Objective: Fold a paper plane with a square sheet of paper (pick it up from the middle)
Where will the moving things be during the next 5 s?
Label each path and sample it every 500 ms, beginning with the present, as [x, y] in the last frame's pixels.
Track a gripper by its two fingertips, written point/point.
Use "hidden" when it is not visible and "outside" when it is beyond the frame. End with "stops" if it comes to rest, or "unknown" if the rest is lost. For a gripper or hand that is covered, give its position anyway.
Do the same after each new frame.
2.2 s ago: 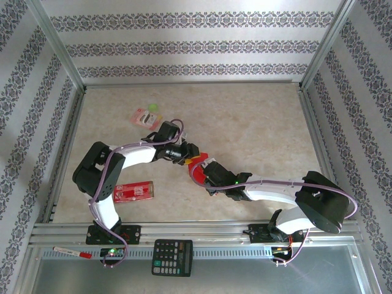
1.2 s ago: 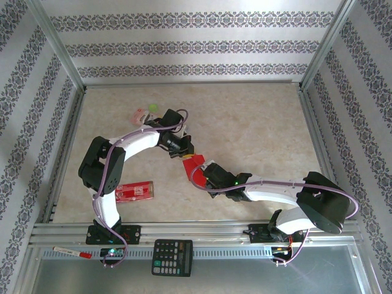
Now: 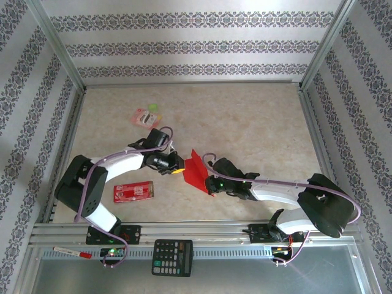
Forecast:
robot's left gripper: [183, 170]/[185, 169] [189, 172]/[190, 172] [191, 170]/[191, 170] [189, 168]/[191, 167] [192, 165]/[194, 165] [201, 168]/[203, 167] [203, 167]/[206, 166] [203, 167]/[205, 166] [202, 167]/[204, 167] [200, 168]/[203, 167] [202, 165]/[204, 164]

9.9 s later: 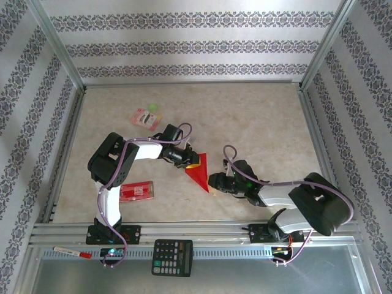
robot's right gripper: [207, 181]/[210, 182] [202, 174]/[203, 174] [202, 179]/[203, 180] [201, 183]/[202, 183] [202, 183]/[203, 183] [201, 185]/[202, 185] [201, 185]/[202, 185] [202, 187]/[203, 187] stops

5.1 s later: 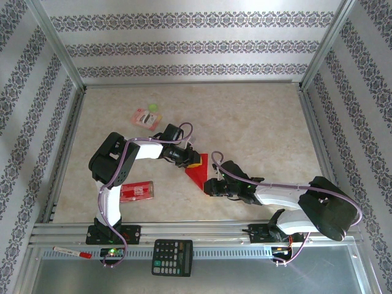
robot's right gripper: [203, 188]/[205, 188] [204, 191]/[205, 191] [205, 192]/[206, 192] [208, 195]/[209, 195] [201, 185]/[202, 185] [204, 189]/[205, 189] [206, 188]/[207, 188] [200, 183]/[201, 183] [202, 187]/[203, 187] [205, 188]/[206, 188] [197, 176]/[197, 176]

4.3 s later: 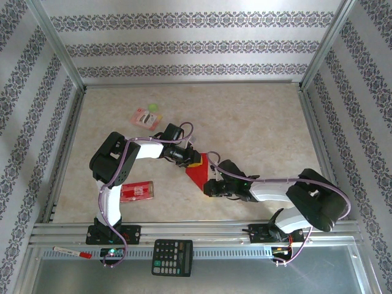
robot's left gripper: [199, 165]/[202, 163] [199, 165]/[202, 163] [199, 165]/[202, 163] [199, 164]/[202, 163] [199, 164]/[202, 163] [200, 164]/[202, 163] [200, 163]/[203, 161] [200, 169]/[202, 168] [200, 166]/[202, 165] [199, 158]/[200, 157] [190, 148]/[192, 146]
robot's right gripper: [203, 190]/[204, 190] [200, 178]/[200, 178] [198, 179]/[199, 179] [201, 184]/[202, 184] stops

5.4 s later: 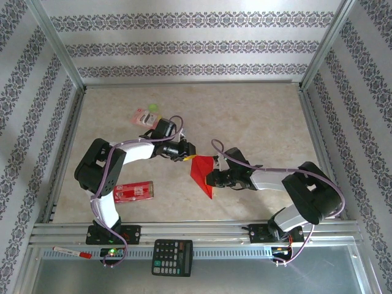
robot's left gripper: [194, 156]/[197, 154] [198, 159]/[201, 157] [196, 162]/[199, 161] [206, 164]/[207, 163] [205, 166]/[206, 165] [205, 166]/[206, 165] [205, 166]/[206, 166] [204, 165]/[206, 164] [200, 155]/[205, 153] [192, 159]/[197, 157] [189, 158]/[194, 156]
robot's right gripper: [206, 182]/[206, 182] [209, 176]/[214, 176] [209, 179]/[212, 178] [211, 178]/[213, 178] [202, 177]/[204, 177] [199, 175]/[201, 175] [202, 184]/[203, 184] [210, 180]/[212, 180] [211, 174]/[216, 175] [204, 172]/[209, 173] [203, 172]/[206, 173]

